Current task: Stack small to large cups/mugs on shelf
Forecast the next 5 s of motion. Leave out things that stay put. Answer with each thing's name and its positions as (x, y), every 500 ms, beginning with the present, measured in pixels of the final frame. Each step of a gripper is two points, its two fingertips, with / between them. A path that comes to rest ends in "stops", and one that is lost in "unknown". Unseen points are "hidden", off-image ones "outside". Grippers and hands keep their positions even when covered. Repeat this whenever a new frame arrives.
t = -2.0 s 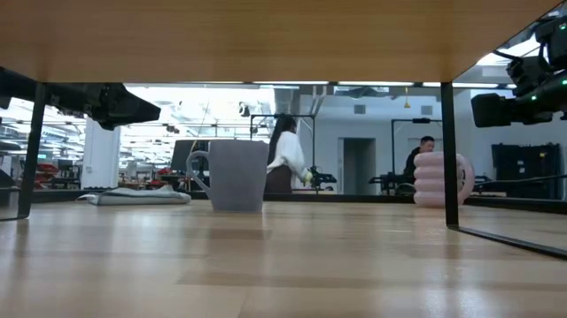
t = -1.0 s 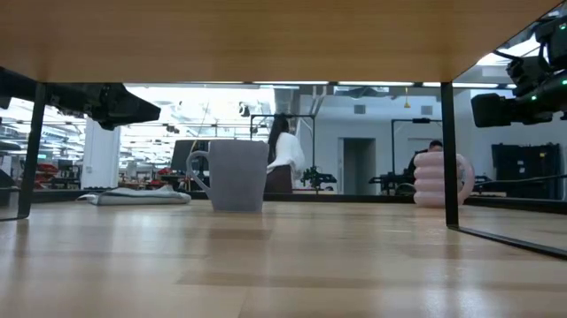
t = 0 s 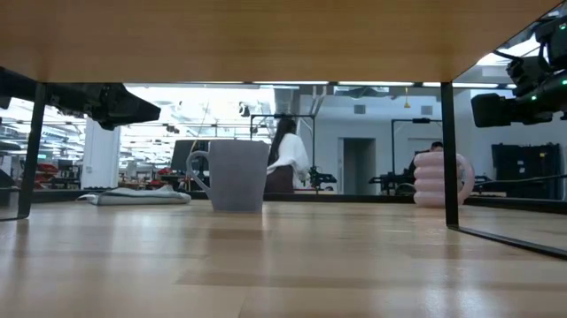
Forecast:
right gripper: (473, 102)/(477, 121) (473, 102)/(477, 121) (470, 95)/(472, 113) (465, 40)/(467, 58) outside outside outside outside outside outside outside

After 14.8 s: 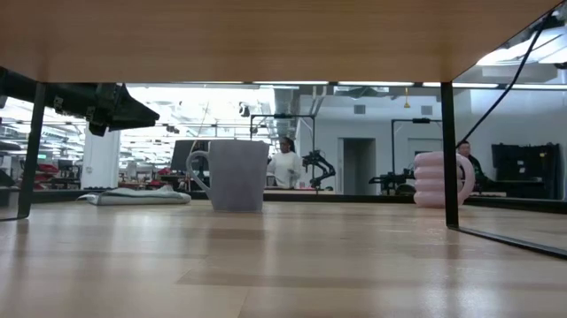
pale yellow-green mug: hidden hidden hidden hidden hidden hidden hidden hidden (560, 44) (541, 44) (509, 42)

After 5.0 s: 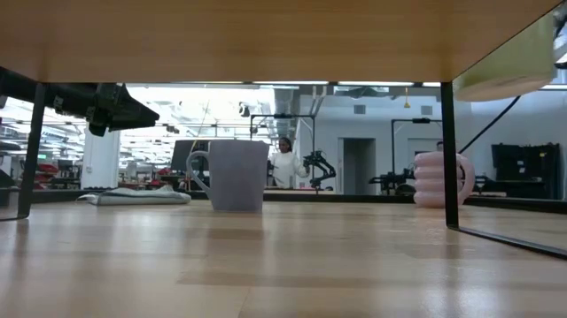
pale yellow-green mug: (509, 42) (452, 60) (417, 66) hidden hidden hidden hidden hidden hidden hidden hidden

